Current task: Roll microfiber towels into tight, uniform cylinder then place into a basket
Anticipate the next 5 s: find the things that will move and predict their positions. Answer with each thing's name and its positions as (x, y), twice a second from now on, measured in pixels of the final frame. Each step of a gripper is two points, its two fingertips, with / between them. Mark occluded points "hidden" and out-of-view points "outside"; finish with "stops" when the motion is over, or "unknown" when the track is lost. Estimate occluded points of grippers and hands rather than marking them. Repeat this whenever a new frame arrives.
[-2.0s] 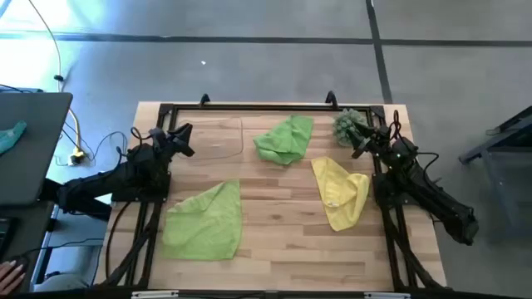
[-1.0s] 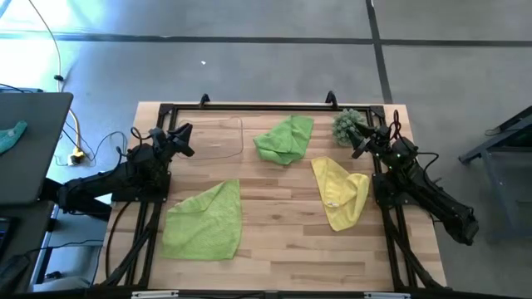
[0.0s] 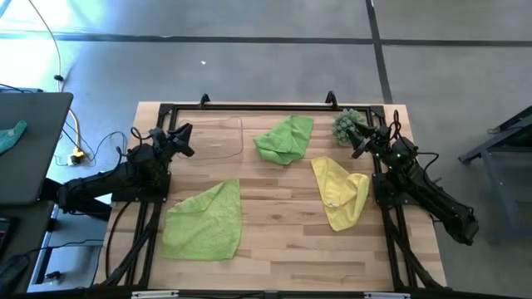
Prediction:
robot's right gripper: (346, 129)/(353, 124) (346, 129)/(353, 124) (346, 129)/(353, 124) (346, 129)/(353, 124) (346, 129)/(354, 124) (347, 129)/(354, 124) (350, 124)/(356, 120) (349, 126)/(355, 121) (350, 126)/(357, 118) (348, 119)/(356, 111) (338, 137)/(345, 128)

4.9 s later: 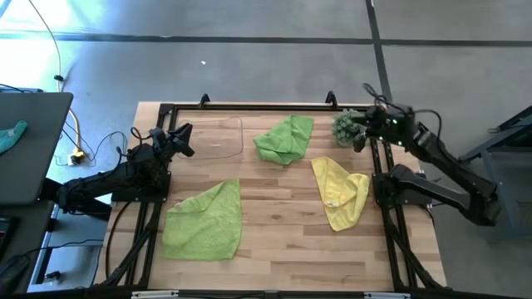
yellow microfiber towel: (341, 193) (341, 193) (341, 193) (337, 193) (323, 194) (307, 194) stops
robot's left gripper: (190, 124)/(192, 125) (190, 124)/(192, 125) (190, 124)/(192, 125) (190, 124)/(192, 125) (190, 124)/(192, 125) (190, 124)/(192, 125) (190, 124)/(192, 125) (190, 124)/(193, 125) (190, 124)/(192, 125) (190, 124)/(193, 126) (203, 137)/(204, 139)
robot's right gripper: (341, 130)/(348, 122) (331, 171)/(336, 163) (332, 194)/(338, 185) (327, 199)/(334, 190) (291, 201)/(295, 190) (291, 212)/(291, 200) (291, 218)/(288, 205) (303, 211)/(301, 199) (306, 209)/(303, 198) (301, 211)/(298, 201) (299, 206)/(298, 203)

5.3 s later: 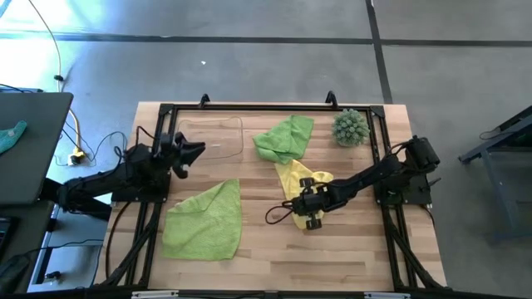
yellow microfiber towel: (303, 194) (303, 194) (303, 194) (303, 194) (303, 194) (303, 192) (303, 192) (303, 192) (294, 199) (285, 206) (278, 212)
robot's left gripper: (206, 145)/(206, 148) (203, 147)/(202, 154) (202, 145)/(201, 152) (203, 146)/(202, 153) (203, 146)/(203, 153) (203, 146)/(203, 153) (203, 146)/(203, 153) (202, 146)/(202, 154) (204, 158)/(203, 165) (215, 165)/(214, 176) (243, 178)/(241, 190)
robot's right gripper: (299, 207)/(299, 204) (300, 207)/(299, 204) (296, 210)/(296, 206) (294, 210)/(294, 203) (294, 211)/(294, 204) (292, 204)/(292, 198) (294, 205)/(294, 201) (293, 201)/(293, 201) (287, 201)/(287, 201) (282, 202)/(282, 202) (282, 197)/(282, 197)

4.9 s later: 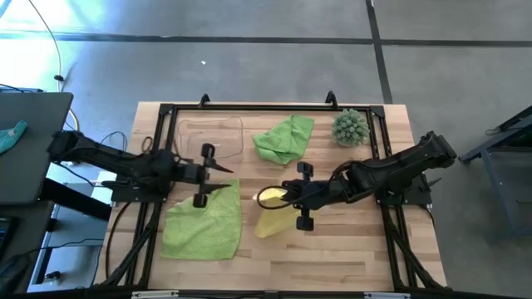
yellow microfiber towel: (278, 212) (280, 212) (282, 213) (282, 213) (287, 208) (283, 184) (282, 186) (289, 178) (291, 171) (291, 203) (294, 213)
robot's left gripper: (236, 174)/(235, 186) (257, 192)/(256, 202) (263, 199)/(262, 208) (265, 193)/(266, 200) (267, 185)/(267, 186) (263, 165)/(263, 165) (266, 167)/(266, 167) (265, 144)/(265, 144) (268, 154)/(268, 154) (267, 220)/(267, 220) (262, 228)/(262, 228)
robot's right gripper: (282, 198)/(282, 198) (285, 189)/(285, 189) (287, 186)/(287, 186) (288, 185)/(288, 185) (298, 180)/(298, 180) (313, 183)/(313, 183) (312, 194)/(312, 194) (321, 165)/(321, 165) (321, 167)/(321, 167) (309, 217)/(309, 217) (307, 233)/(307, 233)

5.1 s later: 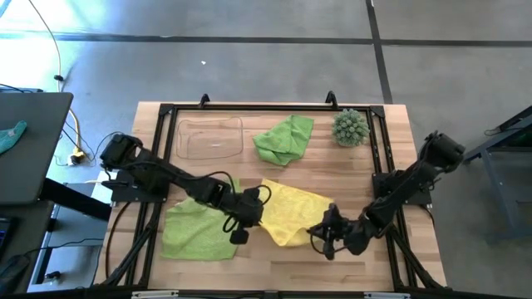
yellow microfiber towel: (295, 213) (293, 209) (293, 207) stops
robot's left gripper: (263, 223)/(263, 223) (264, 200)/(264, 200) (267, 195)/(267, 195) (274, 187)/(274, 187) (268, 188)/(268, 188) (268, 183)/(268, 183) (269, 184)/(269, 184) (269, 182)/(269, 182) (270, 183)/(270, 183) (270, 185)/(270, 185) (267, 191)/(267, 191)
robot's right gripper: (306, 230)/(306, 230) (309, 216)/(309, 216) (313, 209)/(313, 209) (319, 204)/(319, 204) (319, 205)/(319, 205) (326, 204)/(326, 204) (327, 205)/(328, 205) (330, 202)/(336, 199) (331, 203)/(336, 200) (327, 191)/(331, 185) (315, 203)/(317, 198)

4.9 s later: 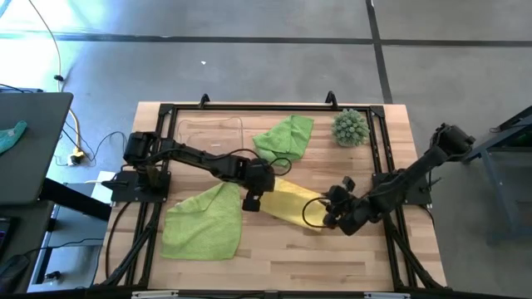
robot's left gripper: (266, 190)/(266, 190) (268, 191)/(268, 191) (270, 191)/(270, 191) (278, 189)/(277, 189) (278, 186)/(278, 186) (278, 181)/(278, 181) (273, 184)/(273, 184) (268, 188)/(268, 188) (259, 219)/(259, 219) (270, 189)/(270, 189) (275, 179)/(275, 179)
robot's right gripper: (317, 201)/(320, 195) (314, 193)/(316, 188) (318, 199)/(320, 188) (321, 196)/(322, 187) (321, 197)/(322, 190) (322, 197)/(322, 196) (313, 201)/(313, 201) (314, 202)/(314, 202) (310, 236)/(310, 236) (320, 213)/(320, 213) (322, 203)/(322, 203)

